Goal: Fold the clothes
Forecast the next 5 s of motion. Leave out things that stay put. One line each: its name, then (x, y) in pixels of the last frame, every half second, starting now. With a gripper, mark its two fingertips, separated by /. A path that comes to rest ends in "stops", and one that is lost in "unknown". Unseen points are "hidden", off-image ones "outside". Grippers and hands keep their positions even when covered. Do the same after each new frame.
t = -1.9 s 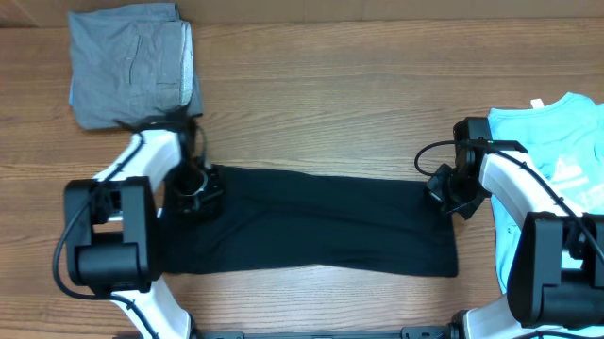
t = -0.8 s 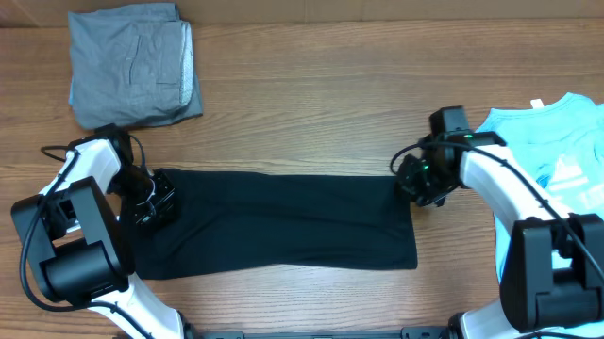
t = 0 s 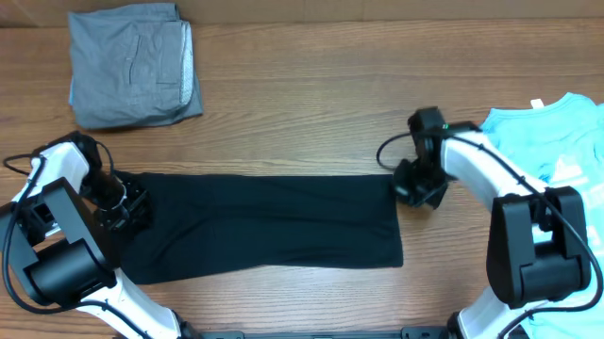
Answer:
black garment: (251, 224) (247, 224) (247, 224) (247, 224) (247, 224) (280, 223) (279, 222) (268, 223) (263, 224) stops
robot's left gripper: (152, 225)/(152, 225) (113, 210)/(142, 179) (138, 200)/(172, 167) (143, 198)/(179, 167) stops
robot's right gripper: (401, 204)/(401, 204) (417, 162)/(460, 183) (389, 197)/(425, 215) (370, 212)/(399, 233) (377, 229)/(377, 229) (418, 223)/(419, 224) (409, 201)/(410, 202) (336, 209)/(338, 210) (309, 213)/(313, 213) (291, 219)/(314, 221) (312, 180)/(330, 183)

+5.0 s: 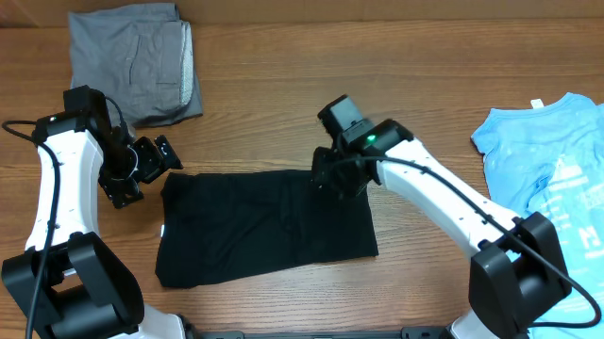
black garment: (262, 224) (262, 224) (262, 224) (262, 224) (262, 224) (262, 224) (262, 224) (262, 224) (269, 225) (256, 217) (245, 202)
robot's left gripper: (143, 197)/(180, 167) (143, 197)/(180, 167) (143, 197)/(180, 167) (143, 196)/(179, 167) (143, 196)/(179, 167) (140, 198)/(178, 169) (135, 205)/(173, 178) (164, 216)/(194, 192) (191, 219)/(192, 218) (178, 213)/(178, 213) (188, 172)/(188, 172)
robot's right gripper: (312, 180)/(330, 183) (311, 183)/(323, 186) (315, 180)/(315, 181) (307, 164)/(327, 167) (302, 242)/(311, 244) (304, 260)/(304, 260) (325, 214)/(370, 223) (348, 196)/(395, 207) (346, 191)/(392, 203) (342, 185)/(388, 197) (332, 183)/(374, 195)

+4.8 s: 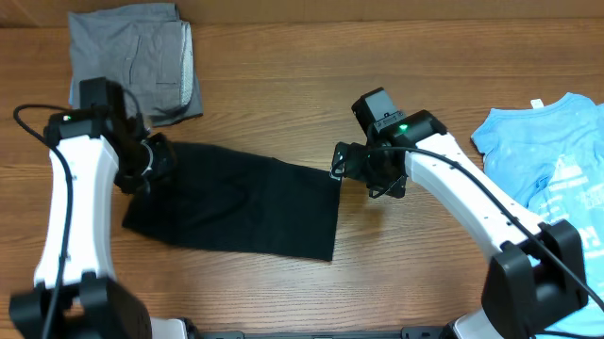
black garment: (238, 201) (260, 203) (281, 206) (281, 208) (281, 208) (281, 208) (281, 208) (281, 208) (285, 209) stops
robot's left gripper: (171, 178)/(171, 177) (248, 164)/(249, 164) (298, 179)/(300, 179) (306, 194)/(342, 191) (258, 148)/(295, 145) (231, 152)/(262, 152) (251, 156)/(277, 158) (273, 174)/(273, 174) (296, 189)/(296, 189) (312, 214)/(333, 221) (252, 155)/(278, 155)
robot's right gripper: (334, 177)/(378, 188) (324, 190)/(365, 202) (333, 193)/(373, 206) (394, 130)/(433, 153) (402, 122)/(441, 145) (402, 121)/(441, 144) (402, 122)/(441, 144) (402, 122)/(441, 144) (402, 120)/(441, 142) (401, 123)/(441, 145) (391, 132)/(430, 154)

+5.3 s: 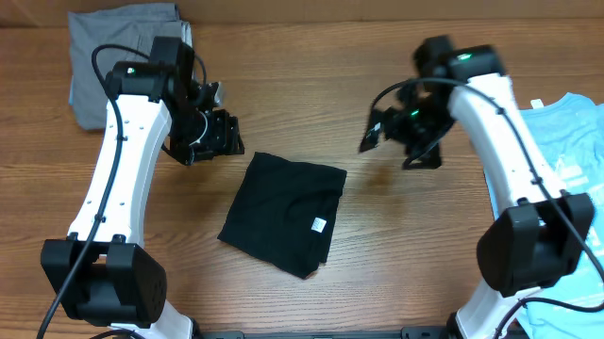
black garment: (285, 212) (285, 212) (290, 209) (296, 205) (300, 203) (302, 203) (302, 203) (302, 203) (302, 203) (307, 204) (321, 205)
robot's left gripper: (212, 157)/(241, 151) (209, 176)/(241, 169) (207, 176)/(242, 168) (206, 176)/(243, 168) (205, 176)/(244, 168) (204, 175)/(245, 166) (204, 173)/(246, 164) (204, 173)/(246, 164) (218, 166)/(255, 158) (244, 193)/(277, 185) (282, 196)/(309, 190)
robot's right gripper: (360, 154)/(402, 168) (335, 190)/(363, 196) (324, 191)/(339, 193) (339, 177)/(339, 177) (365, 169)/(379, 170) (398, 172)/(399, 172) (330, 202)/(342, 204) (371, 212)/(371, 212) (395, 188)/(395, 188) (366, 170)/(407, 185) (409, 155)/(445, 180)

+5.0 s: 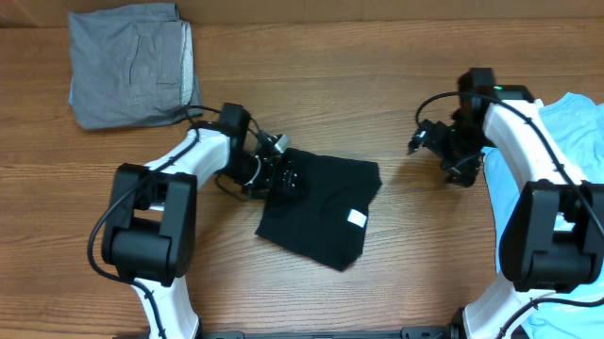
black garment: (321, 205) (333, 208) (302, 158) (245, 97) (224, 76) (202, 55) (174, 57) (152, 56) (134, 54) (121, 52) (118, 58)
robot's left gripper: (282, 196)/(309, 190) (303, 197)/(304, 196) (269, 142)/(270, 142) (214, 85)/(215, 85) (191, 60)/(192, 60) (174, 46)/(174, 46) (134, 53)/(135, 53) (110, 67)/(112, 67) (99, 58)/(102, 57) (83, 57)/(86, 56) (71, 71)/(96, 62)
robot's right gripper: (409, 155)/(445, 180) (415, 145)/(450, 171) (415, 133)/(449, 158) stops

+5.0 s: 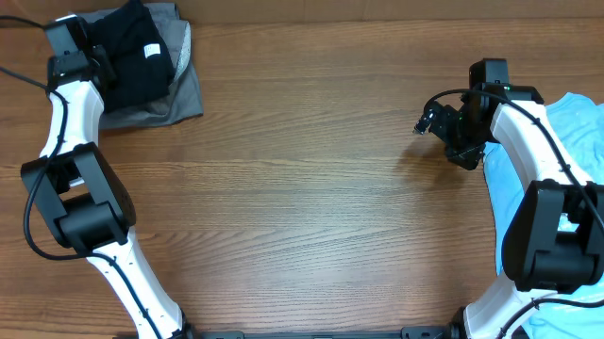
robot's left gripper: (71, 71)/(96, 62) (63, 58)/(91, 48) (133, 73)/(145, 70) (154, 82)/(168, 80) (154, 82)/(172, 78) (122, 125)/(152, 111) (133, 127)/(162, 113) (138, 118)/(167, 105) (146, 112)/(172, 103) (160, 103)/(183, 98) (174, 106)/(186, 104)

